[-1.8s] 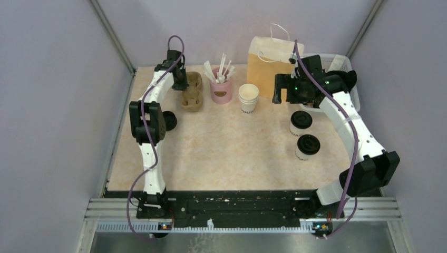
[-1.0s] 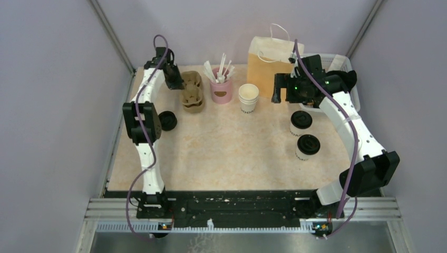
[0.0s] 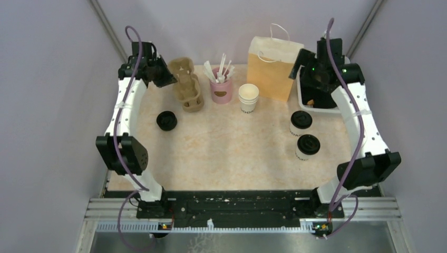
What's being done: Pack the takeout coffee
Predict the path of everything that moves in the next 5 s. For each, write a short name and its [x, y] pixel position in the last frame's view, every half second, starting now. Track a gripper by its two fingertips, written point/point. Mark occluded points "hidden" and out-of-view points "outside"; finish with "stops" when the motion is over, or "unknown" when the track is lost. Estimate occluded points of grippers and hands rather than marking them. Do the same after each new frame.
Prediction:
brown pulp cup carrier: [184, 80] [184, 103] [183, 113] [184, 115] [181, 113] [175, 112] [172, 113] [181, 96] [185, 76] [180, 56] [179, 54]
paper bag with white handles: [272, 68] [272, 68] [272, 68] [278, 52] [279, 47] [261, 91] [247, 138] [241, 134] [237, 131] stops
robot's left gripper: [176, 80]/[176, 80] [173, 102]/[173, 102] [175, 113]/[175, 113] [175, 113]/[175, 113] [173, 112]/[173, 112] [165, 110]/[165, 110] [161, 112]/[161, 112] [171, 100]/[171, 100] [181, 80]/[181, 80] [172, 61]/[172, 61] [171, 60]/[171, 60]
robot's right gripper: [290, 76]/[311, 84] [296, 51]/[315, 57] [298, 58]/[306, 60] [305, 46]/[305, 46] [327, 4]/[327, 4] [271, 65]/[271, 65] [261, 108]/[261, 108] [262, 105]/[266, 109] [252, 89]/[268, 91] [192, 85]/[199, 81] [190, 72]/[192, 71]

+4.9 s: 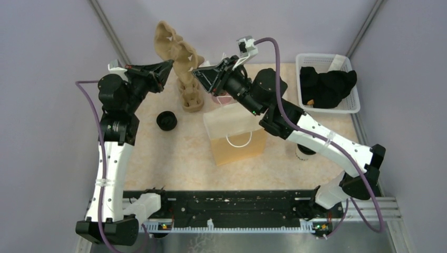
brown pulp cup carrier: [179, 53] [197, 62] [229, 85] [259, 115] [248, 121] [237, 121] [237, 122] [238, 122] [241, 121] [249, 119] [234, 124]
robot's left gripper: [171, 60]/[171, 60] [173, 69]/[170, 59] [177, 101]/[187, 89] [199, 127]/[208, 122] [210, 124]/[212, 123] [206, 121]/[212, 119] [206, 120]/[209, 119] stops
robot's right gripper: [192, 71]/[195, 70] [194, 74]/[194, 74] [276, 77]/[276, 77] [280, 117]/[280, 117] [267, 115]/[267, 115] [262, 117]/[262, 117] [262, 118]/[262, 118] [263, 117]/[263, 117] [268, 115]/[268, 115] [268, 113]/[268, 113] [249, 116]/[249, 116]

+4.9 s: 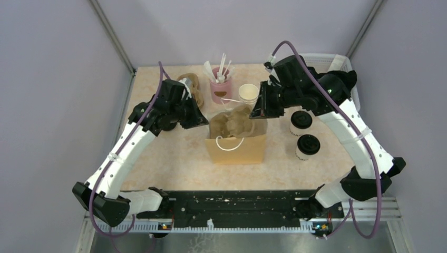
brown pulp cup carrier: [234, 124] [235, 123] [236, 122] [236, 122] [237, 125] [240, 125] [240, 122] [236, 124] [233, 125] [233, 126] [239, 134]
robot's right gripper: [251, 116]/[251, 116] [250, 115]/[250, 115] [258, 109]/[258, 109] [254, 112]/[254, 112] [262, 113]/[262, 113] [262, 112]/[262, 112] [259, 110]/[259, 110] [253, 112]/[253, 112] [247, 114]/[247, 114] [246, 116]/[246, 116] [257, 93]/[272, 94]

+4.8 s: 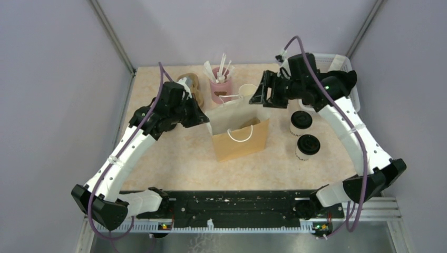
brown pulp cup carrier: [239, 134] [239, 135] [238, 136] [238, 136] hidden [232, 136] [233, 137] [234, 137] [233, 137] [233, 141] [233, 145]
paper bag with white handles: [239, 129] [238, 128] [238, 129] [237, 130] [235, 129] [232, 129] [233, 131] [234, 131] [232, 132] [234, 139] [237, 147]
robot's left gripper: [208, 119]/[208, 119] [206, 122]/[211, 120] [206, 117]/[206, 117] [201, 124]/[207, 122] [205, 122]/[207, 122] [203, 126]/[203, 126] [202, 135]/[202, 135] [205, 127]/[205, 127] [185, 125]/[200, 124] [183, 125]/[200, 123] [187, 122]/[203, 120]
robot's right gripper: [250, 102]/[262, 105] [261, 105]/[279, 105] [260, 113]/[260, 113] [258, 118]/[266, 116] [257, 111]/[258, 111] [254, 110]/[256, 110] [255, 127]/[274, 121] [256, 112]/[259, 111] [261, 117]/[261, 117] [265, 131]/[265, 131] [270, 143]/[270, 143]

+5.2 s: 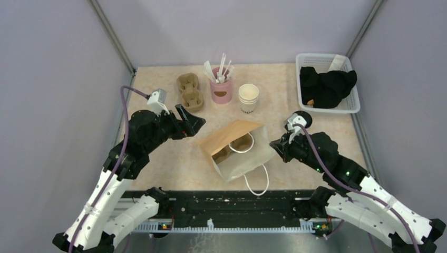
paper bag with white handles: [237, 150] [235, 138] stops
robot's left gripper: [188, 121]/[205, 119] [198, 111]/[215, 106] [195, 125]/[213, 117] [196, 133]/[212, 128] stops
robot's right gripper: [270, 143]/[270, 143] [261, 121]/[261, 121] [257, 118]/[272, 118] [299, 129]/[323, 133] [300, 140]/[321, 145] [301, 140]/[317, 143] stops

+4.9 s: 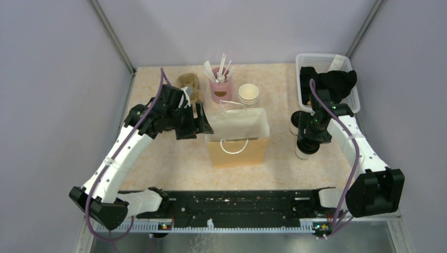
brown pulp cup carrier: [237, 145] [237, 145] [237, 145] hidden [233, 143] [233, 142] [233, 141] hidden hidden hidden [225, 137]
paper bag with white handles: [237, 137] [237, 137] [237, 137] [234, 140] [231, 137] [230, 136] [230, 138] [229, 138] [229, 138] [228, 137] [224, 135]
white coffee cup with black lid: [307, 147] [303, 124] [282, 96] [253, 118] [237, 129] [237, 134] hidden hidden hidden hidden hidden
robot's left gripper: [197, 136]/[213, 131] [199, 132]/[213, 128] [202, 128]/[207, 127] [205, 119]/[205, 119] [205, 112]/[205, 112] [207, 109]/[207, 109] [206, 111]/[206, 111] [202, 109]/[205, 110] [204, 110]/[210, 111] [210, 105]/[210, 105] [200, 114]/[200, 114]
robot's right gripper: [302, 140]/[317, 143] [305, 112]/[321, 114] [292, 96]/[305, 92] [263, 118]/[273, 110] [240, 129]/[250, 116] [236, 137]/[244, 122] [232, 139]/[237, 124] [226, 142]/[232, 127] [226, 142]/[232, 127] [227, 142]/[232, 127] [227, 138]/[233, 123]

